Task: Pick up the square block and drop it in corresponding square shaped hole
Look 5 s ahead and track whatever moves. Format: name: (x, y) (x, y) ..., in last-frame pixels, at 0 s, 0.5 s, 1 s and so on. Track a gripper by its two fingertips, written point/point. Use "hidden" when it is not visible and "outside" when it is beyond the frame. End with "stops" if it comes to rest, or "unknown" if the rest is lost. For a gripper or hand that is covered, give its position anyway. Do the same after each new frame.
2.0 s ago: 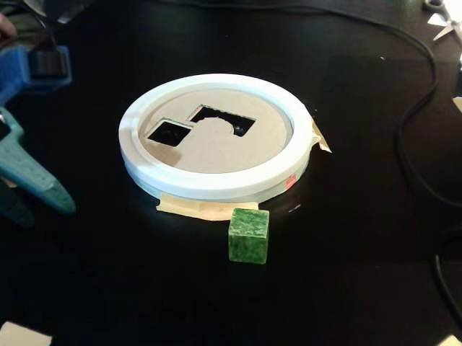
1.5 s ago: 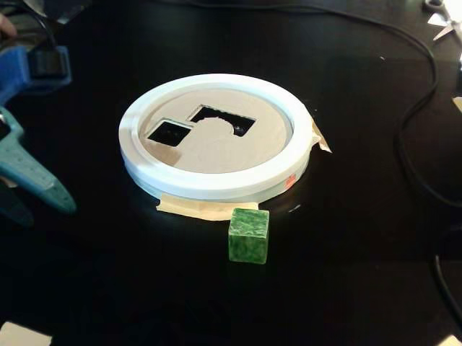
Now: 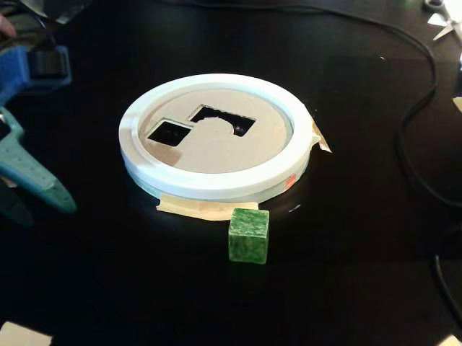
green cube block: (248, 236) (248, 236) (248, 236) (248, 236) (248, 236) (241, 235) (220, 230) (207, 201) (186, 117) (175, 112) (166, 111)
gripper: (45, 232)/(82, 225) (54, 190)/(84, 167) (117, 118)/(171, 77) (207, 178)/(290, 167) (211, 221)/(293, 225) (209, 232)/(277, 238) (210, 233)/(235, 235) (192, 198)/(218, 200) (173, 103)/(197, 103) (160, 80)/(181, 83) (154, 109)/(174, 115)

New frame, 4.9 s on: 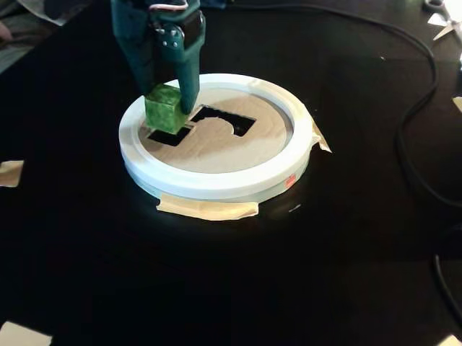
green cube block: (166, 109) (164, 122) (170, 110) (169, 125) (168, 129) (168, 129) (168, 130) (170, 129) (170, 131) stops
gripper: (154, 108)/(175, 113) (150, 121)/(170, 127) (160, 111)/(180, 116) (160, 112)/(184, 117) (149, 100)/(199, 112) (160, 103)/(213, 115) (160, 134)/(212, 145) (176, 131)/(227, 139) (163, 143)/(212, 155) (149, 104)/(203, 112) (91, 86)/(148, 89)

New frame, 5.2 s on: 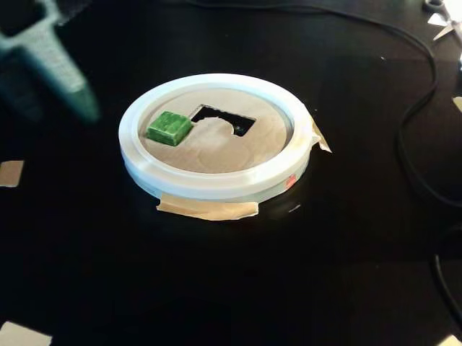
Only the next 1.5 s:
gripper: (43, 120)/(91, 125) (56, 191)/(81, 184) (53, 246)/(69, 245) (46, 254)/(58, 255)

